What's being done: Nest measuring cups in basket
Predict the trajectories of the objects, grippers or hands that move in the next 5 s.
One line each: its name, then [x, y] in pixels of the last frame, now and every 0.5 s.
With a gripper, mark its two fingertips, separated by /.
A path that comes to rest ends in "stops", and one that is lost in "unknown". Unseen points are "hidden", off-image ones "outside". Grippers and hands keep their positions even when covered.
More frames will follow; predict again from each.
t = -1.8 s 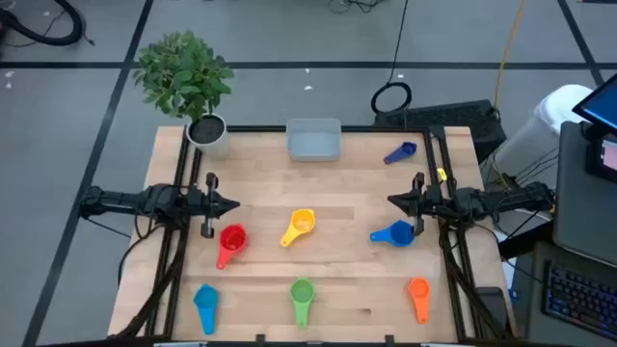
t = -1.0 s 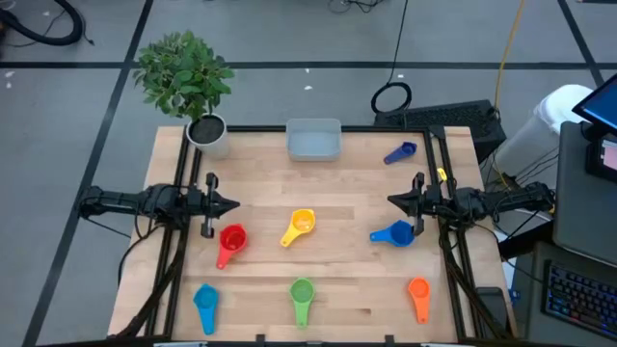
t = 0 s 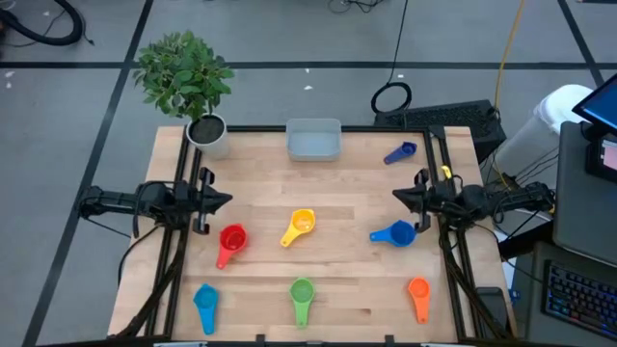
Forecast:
robot's left gripper: [233, 198]/[233, 199] [231, 188]/[232, 189] [242, 172]/[243, 182] [236, 164]/[237, 180] [228, 173]/[229, 185] [221, 169]/[222, 180] [222, 174]/[223, 184] [224, 182]/[226, 194] stops
robot's right gripper: [393, 192]/[393, 192] [398, 181]/[399, 176] [352, 183]/[354, 172] [308, 199]/[308, 188] [284, 220]/[282, 209] [262, 239]/[259, 228] [254, 241]/[251, 231] [263, 239]/[259, 230] [283, 233]/[280, 224] [264, 246]/[259, 237] [255, 254]/[251, 245]

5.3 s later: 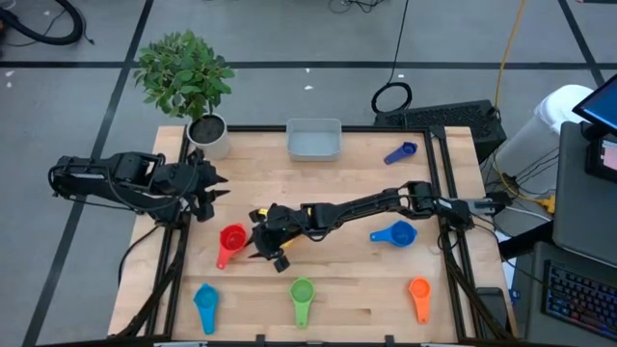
yellow measuring cup: [299, 226] [299, 226] [299, 226] [299, 226] [302, 227] [304, 216] [305, 197] [308, 190] [313, 187] stops
robot's right gripper: [248, 256]/[244, 247] [249, 255]/[245, 246] [271, 235]/[267, 226] [300, 235]/[296, 226] [312, 236]/[309, 228] [312, 222]/[312, 222] [315, 200]/[315, 200] [319, 199]/[318, 197] [316, 200]/[315, 189] [298, 225]/[295, 214] [272, 245]/[267, 233]

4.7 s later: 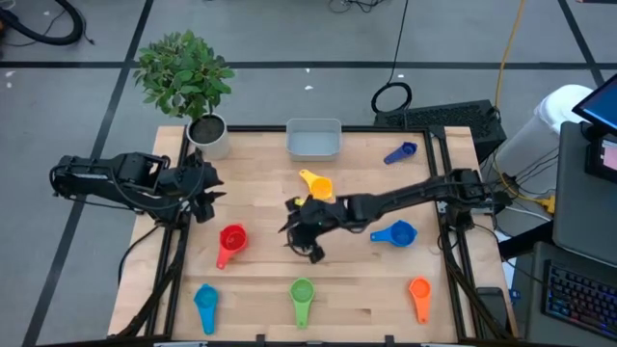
red measuring cup: [231, 244] [231, 244] [231, 244] [231, 244] [231, 244] [235, 244] [244, 243] [248, 243] [248, 243] [254, 244] [266, 241]
robot's left gripper: [225, 184]/[227, 193] [223, 186]/[226, 195] [204, 209]/[207, 218] [210, 229]/[213, 238] [207, 234]/[210, 242] [219, 230]/[222, 238] [240, 223]/[243, 230] [226, 211]/[229, 219] [225, 231]/[228, 239] [238, 238]/[241, 245] [255, 226]/[257, 234]
robot's right gripper: [282, 242]/[277, 230] [262, 247]/[258, 235] [263, 243]/[259, 231] [263, 242]/[259, 230] [264, 237]/[260, 225] [264, 233]/[261, 221] [280, 234]/[275, 223] [282, 237]/[277, 226] [282, 236]/[278, 225] [282, 236]/[278, 225] [283, 243]/[278, 232]

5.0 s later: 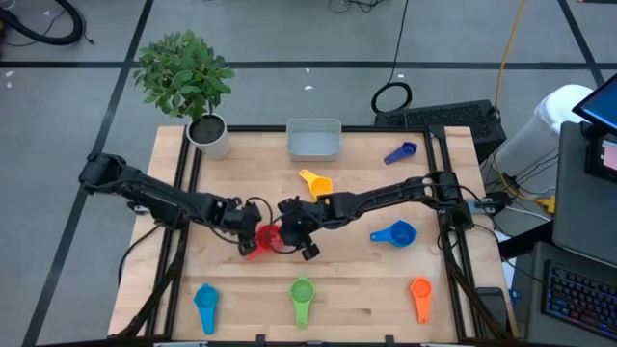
red measuring cup: [266, 241] [271, 238] [271, 238] [271, 238] [272, 238] [281, 234] [289, 226] [301, 225] [310, 227] stops
robot's left gripper: [255, 226]/[257, 234] [263, 219]/[265, 227] [259, 202]/[262, 210] [256, 186]/[259, 195] stops
robot's right gripper: [283, 243]/[278, 232] [288, 246]/[282, 236] [287, 247]/[282, 236] [287, 252]/[281, 241] [290, 250]/[284, 240] [296, 243]/[291, 233] [297, 239]/[295, 234] [310, 236]/[310, 236] [321, 238]/[321, 238] [326, 244]/[326, 243] [324, 242]/[320, 236]

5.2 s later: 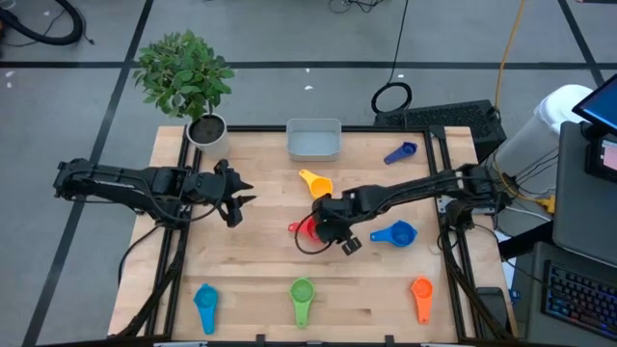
royal blue measuring cup: [395, 234] [395, 234] [395, 234] [395, 234] [395, 234] [388, 231] [358, 226] [328, 224] [316, 225] stops
robot's right gripper: [328, 236]/[323, 227] [371, 231]/[368, 222] [394, 240]/[393, 230] [398, 248]/[398, 238] [399, 249]/[400, 240] [400, 245]/[400, 245] [372, 234]/[372, 234] [331, 237]/[331, 237] [320, 237]/[320, 237] stops

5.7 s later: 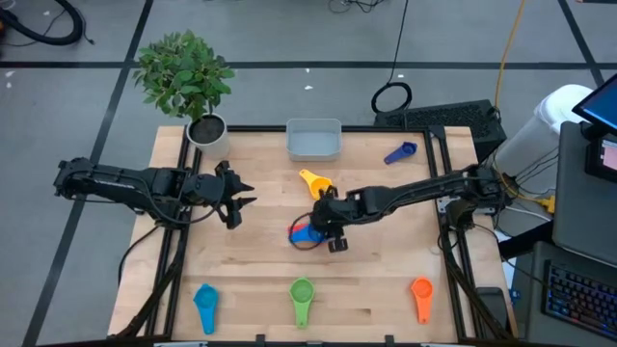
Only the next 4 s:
yellow measuring cup: [317, 185] [317, 185] [317, 185] [317, 185] [318, 184] [326, 182] [325, 189] [325, 213] [317, 221]
robot's right gripper: [318, 227]/[316, 217] [322, 202]/[322, 192] [323, 202]/[323, 193] [323, 200]/[323, 191] [323, 199]/[323, 192] [330, 197]/[330, 196] [333, 197]/[333, 197] [335, 225]/[335, 225] [331, 228]/[331, 228]

